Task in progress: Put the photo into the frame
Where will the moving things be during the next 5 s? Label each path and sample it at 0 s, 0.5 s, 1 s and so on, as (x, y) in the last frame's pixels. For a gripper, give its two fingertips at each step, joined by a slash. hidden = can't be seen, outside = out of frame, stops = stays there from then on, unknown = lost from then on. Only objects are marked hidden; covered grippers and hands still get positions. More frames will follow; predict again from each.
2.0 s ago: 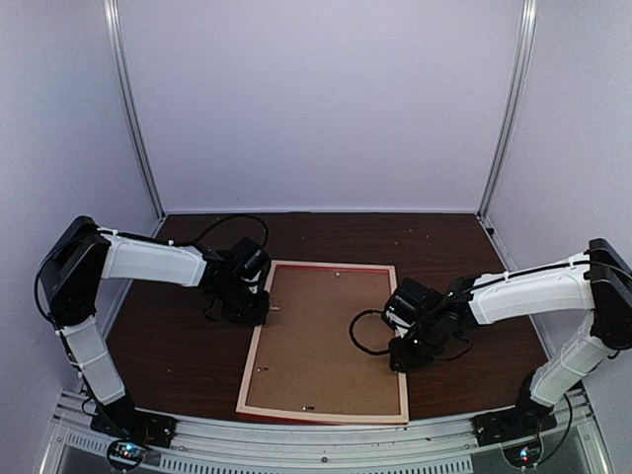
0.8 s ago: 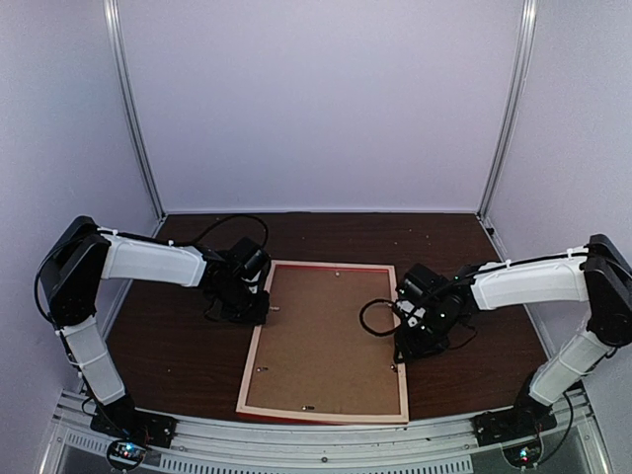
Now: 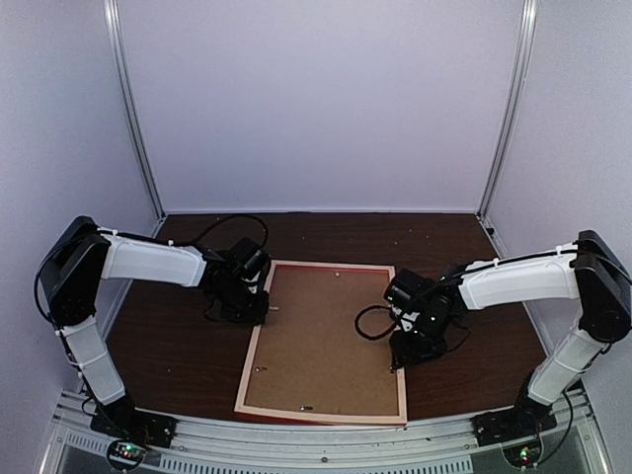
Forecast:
robot's right gripper: (394, 368)/(415, 363) (395, 374)/(417, 369) (391, 374)/(414, 369) (384, 371)/(406, 366) (387, 367)/(403, 364) (387, 361)/(402, 359) (386, 357)/(401, 356) (390, 357)/(400, 356) (392, 357)/(400, 356) (389, 354)/(403, 352) (392, 344)/(399, 343)

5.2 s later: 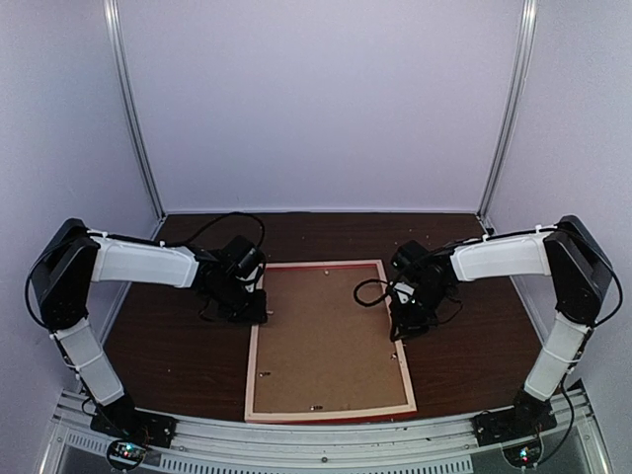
robot's left gripper: (252, 319)/(267, 320) (256, 311)/(277, 312) (246, 314)/(268, 318) (248, 312)/(270, 316) (254, 307)/(270, 310) (256, 306)/(265, 307) (256, 307)/(264, 307) (251, 309)/(273, 310) (250, 333)/(280, 339) (246, 352)/(275, 367) (250, 355)/(275, 368)

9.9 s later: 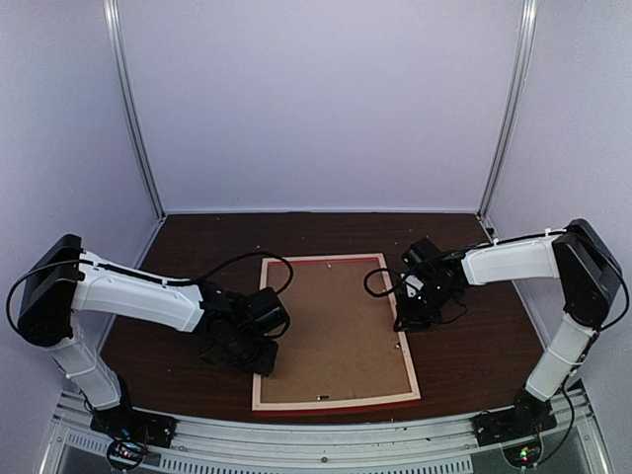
robot's left gripper: (254, 363)/(272, 369) (254, 365)/(267, 369) (251, 367)/(267, 370) (252, 366)/(264, 369) (250, 358)/(264, 362) (251, 351)/(267, 357) (250, 353)/(264, 359) (252, 351)/(261, 355) (248, 341)/(268, 353) (244, 308)/(270, 316) (252, 273)/(277, 282)
robot's right gripper: (397, 329)/(402, 330) (397, 329)/(402, 330) (397, 329)/(402, 330) (397, 329)/(402, 329) (397, 328)/(402, 328) (396, 328)/(401, 328) (396, 328)/(401, 328) (396, 327)/(401, 327) (395, 325)/(400, 325) (396, 317)/(401, 316) (398, 301)/(403, 299)

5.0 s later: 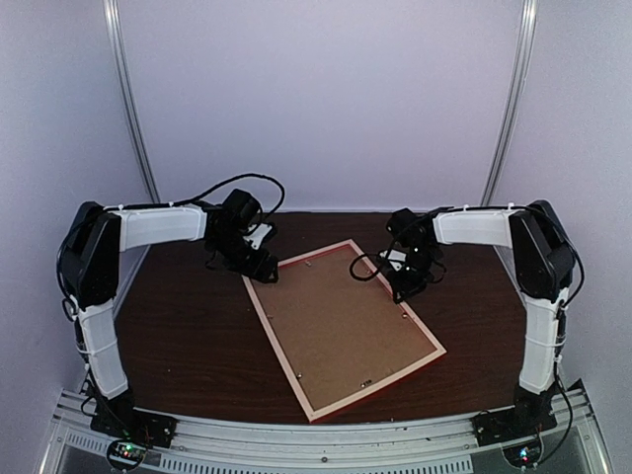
wooden picture frame: (337, 319) (337, 319) (337, 318) (338, 314) (328, 308) (327, 312) (330, 317) (333, 322) (337, 328) (341, 334) (342, 335)
robot's left gripper: (252, 272)/(277, 281) (260, 261)/(280, 273) (268, 265)/(278, 272) (261, 272)/(267, 275) (233, 300)/(239, 301) (229, 343)/(240, 344) (221, 344)/(247, 349) (213, 317)/(247, 326) (218, 309)/(251, 319) (236, 319)/(266, 330) (240, 319)/(266, 330)
robot's right gripper: (398, 301)/(404, 298) (396, 298)/(410, 293) (405, 307)/(419, 303) (412, 298)/(429, 295) (423, 314)/(444, 313) (414, 312)/(434, 313) (415, 315)/(429, 315) (419, 313)/(424, 313) (425, 318)/(430, 318) stops

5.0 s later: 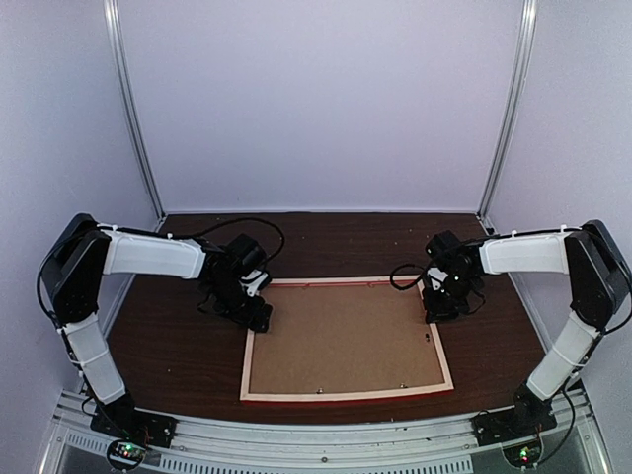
robot's left gripper: (240, 318)/(266, 330) (244, 317)/(263, 324) (245, 321)/(260, 325) (241, 323)/(262, 328) (233, 326)/(254, 332) (234, 326)/(255, 331) (232, 321)/(254, 326) (234, 317)/(258, 322) (241, 321)/(264, 326) (244, 328)/(265, 332) (246, 330)/(262, 333)

